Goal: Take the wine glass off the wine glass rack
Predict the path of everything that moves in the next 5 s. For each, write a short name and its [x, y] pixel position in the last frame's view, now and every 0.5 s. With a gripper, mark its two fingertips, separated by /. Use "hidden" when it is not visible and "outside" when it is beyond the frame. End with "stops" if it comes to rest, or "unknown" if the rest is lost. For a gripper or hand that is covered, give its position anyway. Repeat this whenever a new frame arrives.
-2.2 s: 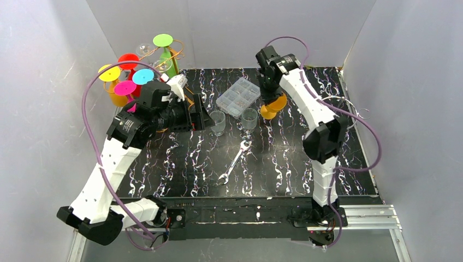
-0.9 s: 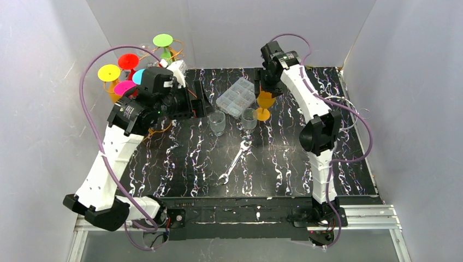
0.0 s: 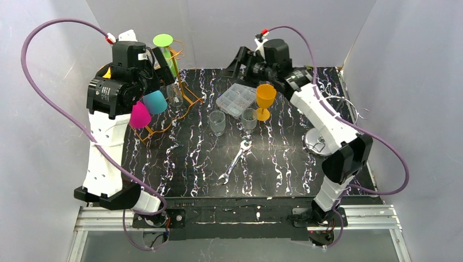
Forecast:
robot's left gripper: [143, 84]/[168, 75] [130, 96]/[155, 85] [126, 108]/[151, 98] [126, 104]/[152, 94] stops
robot's right gripper: [221, 74]/[235, 80] [171, 81]/[179, 87] [167, 73]/[173, 80] [165, 68]/[169, 72] [165, 67]/[167, 68] [165, 67]/[166, 68] [165, 67]/[166, 68] [165, 67]/[166, 68] [166, 65]/[166, 66] [166, 65]/[166, 66] [167, 70]/[168, 71]

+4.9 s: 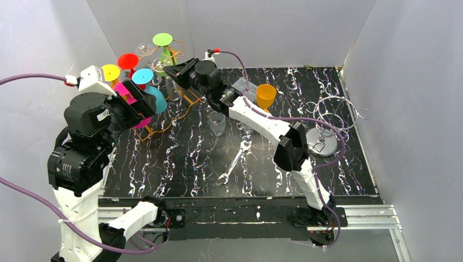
clear champagne flute: [170, 83] [173, 85] [182, 90] [193, 93] [208, 91] [220, 89] [220, 88] [221, 92] [223, 105] [237, 116] [255, 128]
robot's left gripper: [128, 104]/[153, 94] [132, 104]/[156, 94] [142, 101]/[160, 93] [170, 94]/[180, 89] [195, 86]/[202, 81] [208, 78]/[212, 74] [215, 74]/[216, 73] [216, 80]/[216, 80] [223, 107]/[223, 107] [242, 138]/[242, 138] [259, 153]/[259, 153]
robot's right gripper: [166, 67]/[166, 68] [168, 69]/[169, 70] [172, 75]/[173, 76] [202, 78]/[202, 79] [218, 77]/[219, 78] [224, 76]/[224, 77] [225, 76]/[226, 77] [226, 79]/[228, 84] [242, 77]/[257, 85] [259, 90]/[278, 95] [268, 93]/[289, 97]

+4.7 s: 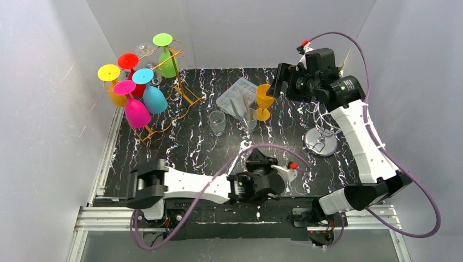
clear champagne flute: [245, 120] [262, 133] [268, 139] [268, 138] [267, 138] [266, 139] [266, 139] [265, 138] [265, 134] [265, 129] [266, 124]
robot's left gripper: [257, 150]/[257, 150] [265, 164]/[265, 164] [268, 167]/[268, 167] [268, 165]/[268, 165] [266, 164]/[266, 164] [264, 164]/[264, 164] [264, 162]/[264, 162] [264, 159]/[263, 161] [264, 152]/[262, 160] [261, 151]/[260, 162] [254, 150]/[258, 166]
robot's right gripper: [267, 93]/[288, 96] [270, 100]/[291, 101] [269, 107]/[287, 106] [268, 112]/[282, 111] [270, 117]/[280, 117] [269, 120]/[276, 119] [270, 122]/[274, 122] [272, 122]/[274, 122] [274, 119]/[276, 119] [275, 112]/[276, 112] [279, 107]/[281, 107]

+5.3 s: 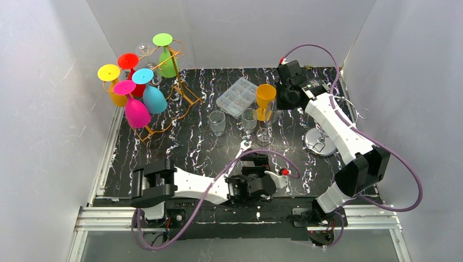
robot's left gripper: [252, 150]/[257, 167] [234, 152]/[247, 172] [221, 139]/[240, 154] [216, 137]/[236, 151] [214, 135]/[234, 148] [212, 125]/[234, 137] [180, 84]/[206, 85] [152, 62]/[177, 57] [142, 73]/[158, 72] [143, 80]/[154, 82] [143, 75]/[153, 78]
robot's right gripper: [280, 107]/[281, 107] [282, 106]/[284, 106] [282, 106]/[283, 106] [278, 108]/[282, 107] [275, 106]/[282, 106] [272, 100]/[288, 99] [264, 91]/[286, 91] [255, 90]/[277, 91] [251, 94]/[271, 95] stops

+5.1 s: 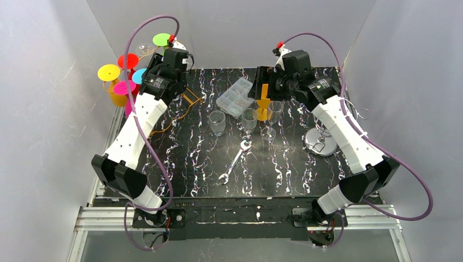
blue wine glass: [151, 93] [151, 92] [151, 91] [152, 90] [154, 89] [155, 88] [155, 90] [157, 92] [166, 95] [198, 92] [226, 91]
robot's left gripper: [144, 76]/[150, 79] [144, 79]/[147, 80] [144, 79]/[144, 79] [145, 78]/[145, 78] [146, 77]/[146, 77] [145, 77]/[145, 77] [145, 80]/[145, 80] [146, 82]/[146, 82] [153, 86]/[153, 86] [176, 76]/[176, 76] [205, 92]/[205, 92]
robot's right gripper: [249, 94]/[269, 95] [249, 96]/[269, 97] [250, 96]/[270, 97] [250, 95]/[270, 96] [250, 96]/[270, 97] [250, 96]/[270, 97] [249, 97]/[269, 98] [249, 97]/[269, 99] [250, 96]/[270, 98] [253, 86]/[272, 89] [256, 78]/[269, 79]

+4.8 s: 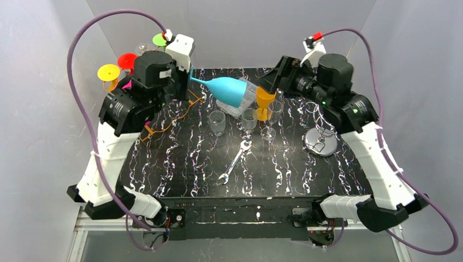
blue wine glass: [223, 88] [231, 95] [237, 99] [240, 103] [247, 109] [257, 129] [271, 149] [268, 145] stops
robot's left gripper: [188, 78]/[188, 78] [207, 97]/[207, 97] [210, 101]/[210, 101] [212, 107]/[212, 107] [204, 110]/[217, 109] [191, 109]/[211, 109] [189, 111]/[210, 111] [189, 110]/[209, 110] [188, 111]/[209, 111] [179, 107]/[201, 106] [136, 103]/[162, 98]
robot's right gripper: [257, 80]/[275, 83] [248, 84]/[260, 85] [244, 98]/[253, 98] [244, 99]/[244, 99] [247, 104]/[247, 104] [255, 130]/[255, 130] [262, 144]/[262, 144] [260, 139]/[260, 139] [258, 142]/[262, 141] [253, 140]/[269, 133] [244, 127]/[265, 120]

